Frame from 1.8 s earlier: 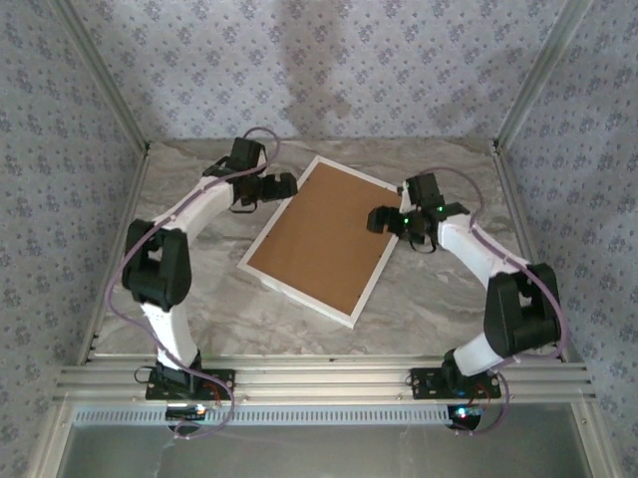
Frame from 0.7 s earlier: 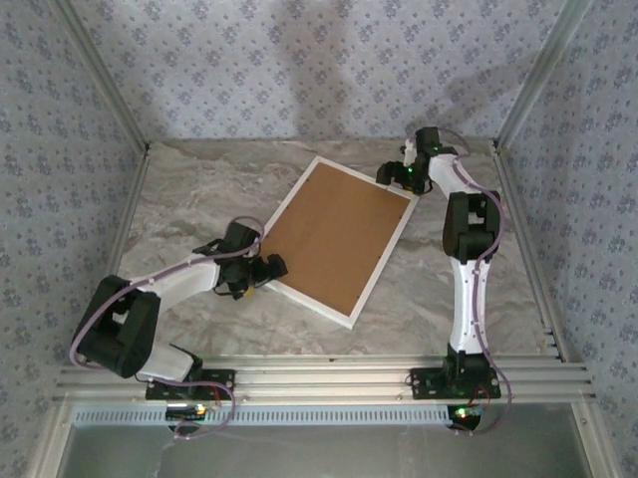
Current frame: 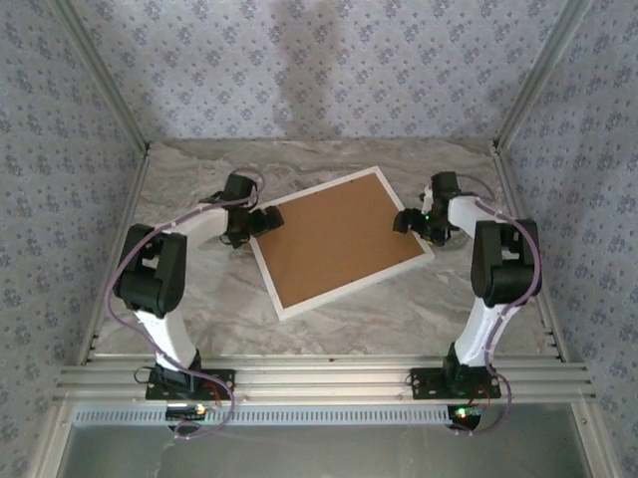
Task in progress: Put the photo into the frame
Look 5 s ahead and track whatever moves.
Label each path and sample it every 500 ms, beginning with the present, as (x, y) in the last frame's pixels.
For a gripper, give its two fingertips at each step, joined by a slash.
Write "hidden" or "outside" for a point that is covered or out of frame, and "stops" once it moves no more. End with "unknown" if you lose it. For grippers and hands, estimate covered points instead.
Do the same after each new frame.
robot's left gripper: (251, 239)/(278, 224) (255, 216)/(283, 205) (244, 241)/(272, 233) (246, 250)/(259, 247) stops
robot's right gripper: (396, 230)/(420, 239) (387, 254)/(418, 265) (402, 246)/(433, 251) (411, 248)/(440, 252) (418, 253)/(448, 256) (414, 255)/(443, 258) (408, 257)/(437, 260) (404, 256)/(433, 258) (410, 254)/(440, 256) (406, 257)/(436, 260) (404, 257)/(433, 259)

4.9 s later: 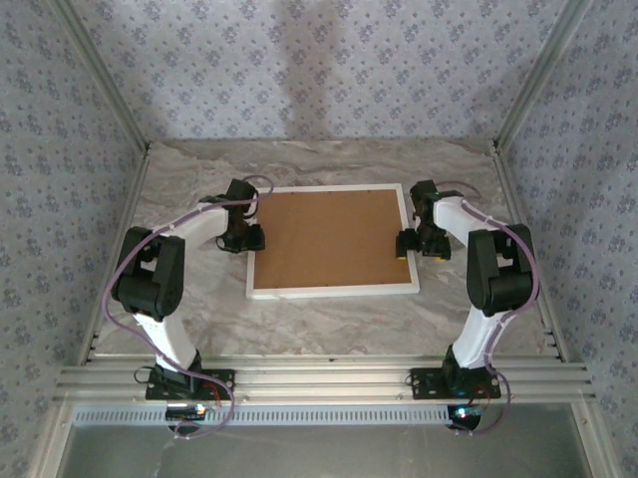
robot's left gripper: (249, 249)/(259, 248) (242, 241)/(263, 239) (227, 230)/(254, 225) (219, 234)/(245, 226) (228, 227)/(252, 219) (232, 218)/(256, 212) (234, 217)/(258, 211) (235, 217)/(259, 212) (237, 216)/(261, 213) (240, 217)/(264, 214) (245, 216)/(269, 213)
robot's right gripper: (403, 258)/(433, 259) (401, 241)/(429, 245) (400, 227)/(413, 229) (403, 228)/(408, 229) (406, 239)/(410, 240) stops

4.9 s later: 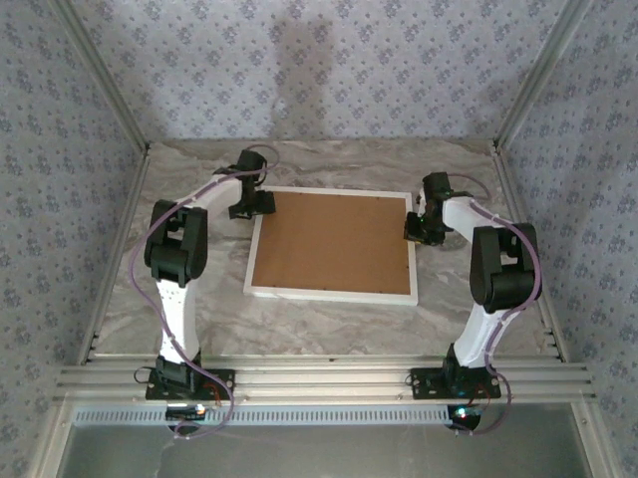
robot's left gripper: (245, 216)/(269, 213) (246, 215)/(271, 212) (235, 217)/(265, 212) (221, 263)/(251, 257) (223, 266)/(253, 260) (223, 268)/(252, 262) (221, 267)/(251, 261) (219, 263)/(249, 256) (220, 266)/(249, 260) (223, 267)/(252, 261) (228, 268)/(257, 263)

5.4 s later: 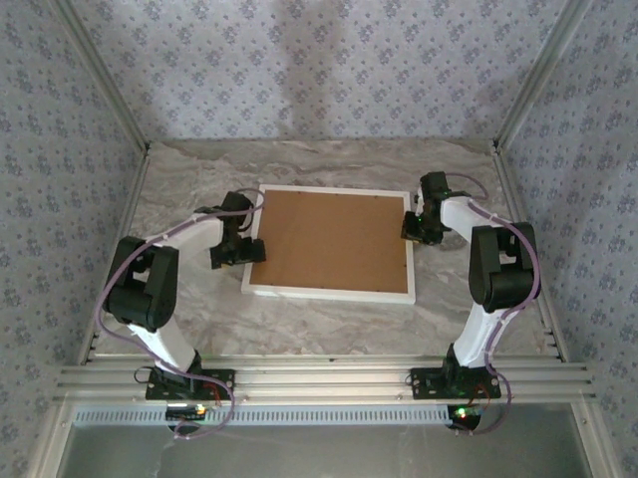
white picture frame with brown backing: (332, 242) (333, 241) (333, 241) (330, 240) (329, 240) (329, 240) (329, 240) (329, 237) (328, 232) (328, 228) (323, 225)
robot's left gripper: (229, 268)/(259, 263) (230, 265)/(260, 264) (229, 262)/(259, 263) (234, 258)/(265, 258) (220, 254)/(251, 247) (221, 265)/(252, 258) (224, 267)/(253, 259) (245, 275)/(273, 267) (253, 261)/(282, 251) (241, 189)/(270, 182) (252, 176)/(279, 173)
robot's right gripper: (405, 237)/(410, 239) (405, 236)/(411, 238) (405, 236)/(411, 238) (404, 236)/(409, 237) (402, 235)/(407, 236) (402, 235)/(407, 236) (402, 235)/(407, 236) (396, 217)/(404, 219) (395, 197)/(425, 206) (394, 241)/(425, 251) (363, 260)/(391, 274)

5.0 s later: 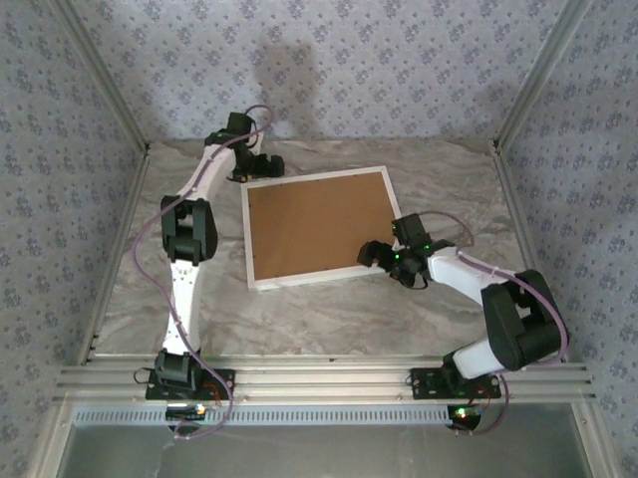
white picture frame with brown backing: (323, 225) (323, 225) (323, 219) (331, 225) (331, 225) (325, 222) (330, 223) (342, 227) stops
robot's left gripper: (252, 176)/(279, 174) (254, 189)/(280, 186) (250, 210)/(276, 205) (260, 236)/(287, 229) (246, 196)/(274, 189) (247, 213)/(274, 208) (255, 242)/(281, 233) (269, 250)/(296, 239) (247, 231)/(271, 214) (240, 243)/(263, 224) (243, 242)/(264, 223)
robot's right gripper: (363, 260)/(391, 274) (361, 254)/(388, 272) (371, 223)/(396, 240) (379, 202)/(403, 218) (376, 224)/(403, 239) (363, 221)/(389, 236) (370, 201)/(395, 216) (368, 204)/(394, 211) (304, 260)/(321, 246) (297, 297)/(301, 277) (299, 292)/(300, 272)

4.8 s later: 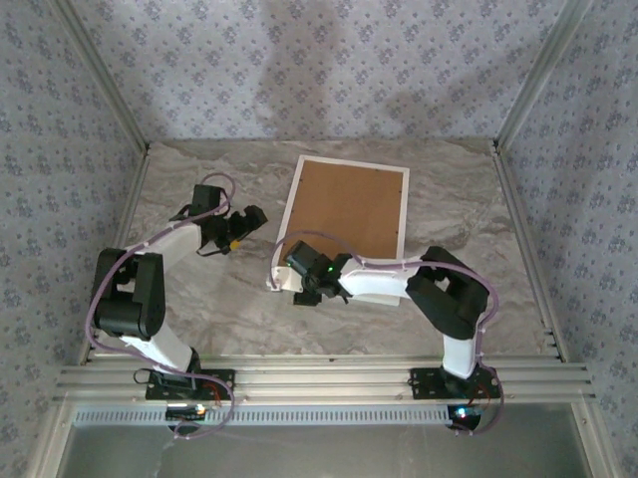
white picture frame with brown backing: (344, 227) (345, 221) (345, 221) (348, 220) (348, 220) (348, 220) (347, 218) (350, 216) (352, 214) (356, 216) (361, 220)
robot's left gripper: (241, 241)/(264, 222) (244, 242)/(265, 223) (246, 242)/(267, 222) (254, 248)/(273, 228) (268, 254)/(286, 235) (271, 256)/(288, 236) (281, 254)/(296, 235) (284, 251)/(297, 232) (287, 248)/(296, 235) (288, 246)/(291, 242) (295, 251)/(298, 247)
robot's right gripper: (299, 295)/(301, 274) (299, 281)/(300, 272) (299, 279)/(299, 273) (306, 279)/(306, 275) (306, 279)/(306, 276) (305, 278)/(305, 275) (303, 275)/(303, 273) (306, 273)/(306, 271) (308, 272)/(308, 270) (309, 272)/(311, 266) (306, 280)/(311, 261)

